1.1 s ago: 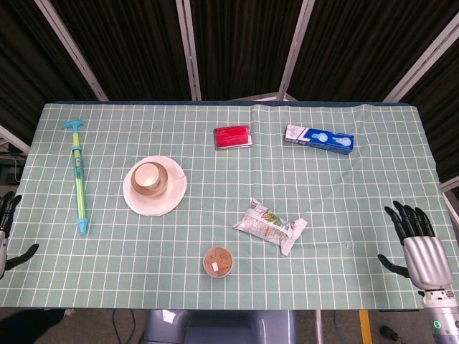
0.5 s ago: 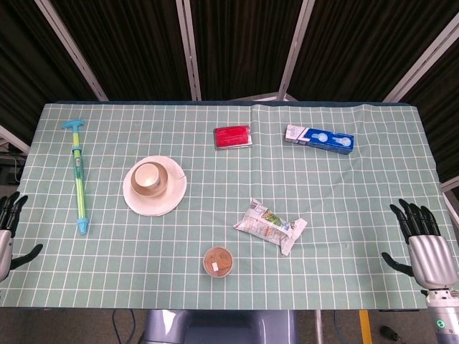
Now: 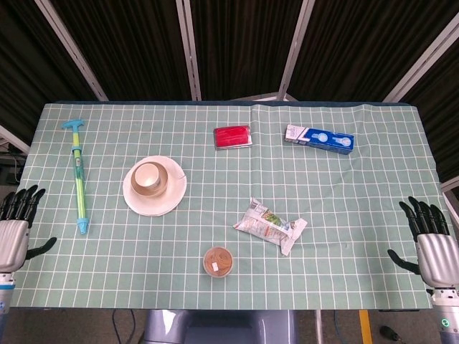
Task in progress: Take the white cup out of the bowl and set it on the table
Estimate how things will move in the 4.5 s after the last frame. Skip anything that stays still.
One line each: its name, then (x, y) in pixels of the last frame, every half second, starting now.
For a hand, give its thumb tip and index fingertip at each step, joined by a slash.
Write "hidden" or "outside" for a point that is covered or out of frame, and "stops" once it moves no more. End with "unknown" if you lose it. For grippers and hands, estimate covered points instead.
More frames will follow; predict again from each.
white paper cup: (148, 176) (148, 176) (148, 176) (148, 176) (150, 176) (146, 172) (133, 218) (132, 247) stops
left robot hand: (56, 239)/(44, 190) (86, 201)/(85, 186) (123, 183)/(124, 170) (137, 186)/(138, 173) (143, 186)/(144, 179) (138, 186)/(141, 179) (120, 231)/(124, 225) (118, 260)/(122, 254) (121, 260)/(127, 251) (122, 255)/(136, 230)
right robot hand: (389, 251)/(400, 202) (389, 249)/(400, 201) (395, 247)/(411, 199) (400, 244)/(418, 195) (400, 244)/(419, 194) (399, 244)/(419, 195) (397, 247)/(414, 197) stops

